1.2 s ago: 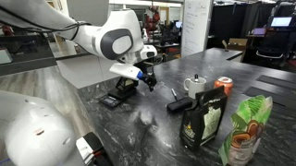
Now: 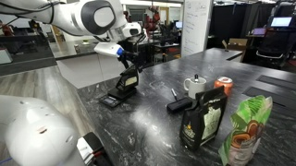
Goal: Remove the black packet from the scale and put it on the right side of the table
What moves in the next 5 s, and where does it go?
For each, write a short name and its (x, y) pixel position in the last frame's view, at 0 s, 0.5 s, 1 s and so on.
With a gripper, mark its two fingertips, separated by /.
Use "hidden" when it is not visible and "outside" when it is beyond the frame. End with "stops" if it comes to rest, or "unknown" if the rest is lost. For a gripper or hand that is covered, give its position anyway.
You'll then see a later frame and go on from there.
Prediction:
black packet with pale label: (128, 80) (128, 80) (128, 80) (131, 80) (138, 79) (147, 79) (163, 88) (176, 105) (185, 113) stops
black coffee bag with flame logo: (203, 119) (203, 119) (203, 119) (203, 119) (203, 119) (203, 119) (204, 119) (208, 123) (214, 130) stops
gripper: (141, 71)/(128, 68) (134, 69)/(122, 67) (138, 76)/(127, 73) (135, 76)/(131, 75) (138, 73)/(138, 73) (146, 75)/(146, 75) (168, 82)/(167, 82) (180, 104)/(180, 104) (187, 105)/(187, 104) (188, 102)/(181, 100) (189, 90)/(177, 85)

